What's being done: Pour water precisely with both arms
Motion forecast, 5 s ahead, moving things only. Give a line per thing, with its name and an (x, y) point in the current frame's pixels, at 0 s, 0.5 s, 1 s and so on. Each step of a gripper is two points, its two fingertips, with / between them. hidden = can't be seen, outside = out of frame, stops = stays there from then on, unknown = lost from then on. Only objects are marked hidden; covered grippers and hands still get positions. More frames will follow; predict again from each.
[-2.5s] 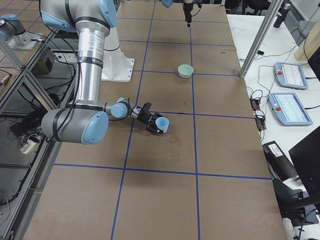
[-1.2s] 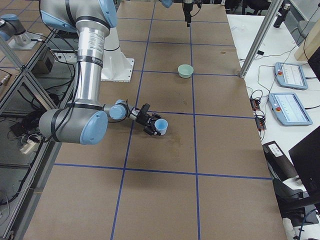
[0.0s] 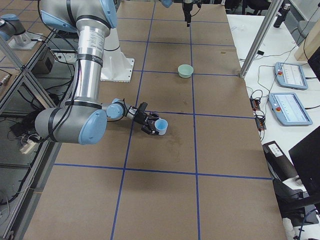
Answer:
robot's left gripper: (190, 20)/(192, 25) (190, 20)/(191, 25) (190, 20)/(191, 25) (190, 20)/(191, 25) (190, 20)/(191, 25) (190, 20)/(191, 25) (190, 22)/(192, 27) (189, 34)/(191, 39) (190, 46)/(192, 50) (189, 55)/(191, 59) (188, 61)/(190, 66)
robot's right gripper: (164, 123)/(159, 134) (163, 120)/(159, 130) (163, 119)/(159, 130) (164, 113)/(160, 123) (169, 104)/(164, 114) (176, 98)/(172, 106) (188, 93)/(186, 99) (205, 101)/(205, 108) (219, 114)/(222, 123) (224, 128)/(229, 140) (220, 135)/(225, 149)

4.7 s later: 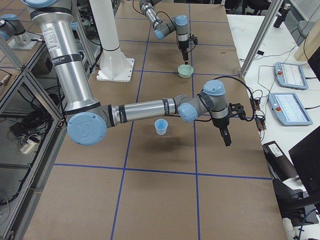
pale green bowl: (186, 71) (186, 71) (186, 71) (186, 71) (187, 71) (188, 69) (191, 64) (188, 51) (185, 39) (182, 30) (178, 28)
robot's left gripper: (188, 59)/(190, 63) (188, 62)/(190, 67) (189, 64)/(190, 67) (189, 65)/(190, 67) (189, 65)/(189, 67) (189, 65)/(189, 66) (192, 60)/(192, 60) (194, 47)/(194, 47) (191, 32)/(191, 32) (186, 24)/(186, 25) (181, 23)/(181, 23)
robot's right gripper: (223, 132)/(228, 145) (218, 135)/(222, 149) (217, 132)/(221, 147) (217, 130)/(221, 146) (218, 129)/(222, 145) (218, 130)/(222, 145) (218, 130)/(222, 145) (218, 129)/(221, 145) stops

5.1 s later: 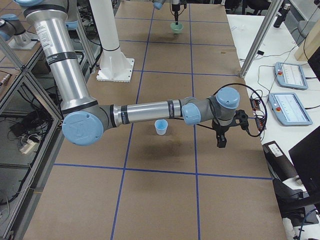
robot's left gripper: (181, 23)/(181, 23) (179, 24)/(179, 24) (179, 25)/(179, 25) (180, 26)/(180, 26) (180, 26)/(180, 26) (180, 26)/(180, 26) (180, 25)/(181, 27) (183, 18)/(183, 21) (187, 6)/(186, 11) outside outside
robot's right gripper: (216, 130)/(219, 146) (215, 130)/(218, 146) (214, 131)/(218, 147) (214, 131)/(218, 147) (215, 131)/(218, 147) (215, 131)/(218, 147) (215, 131)/(218, 147) (212, 134)/(215, 150) (204, 146)/(207, 163) (190, 151)/(192, 168) (182, 147)/(183, 165)

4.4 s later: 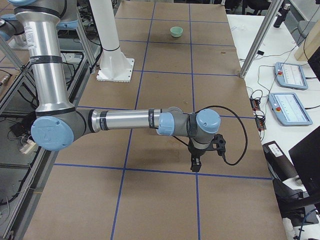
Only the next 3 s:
robot's right gripper: (192, 151)/(194, 169) (183, 147)/(183, 165) (182, 149)/(183, 166) (184, 155)/(186, 172) (185, 155)/(186, 172) (186, 150)/(188, 168) (187, 150)/(188, 167)

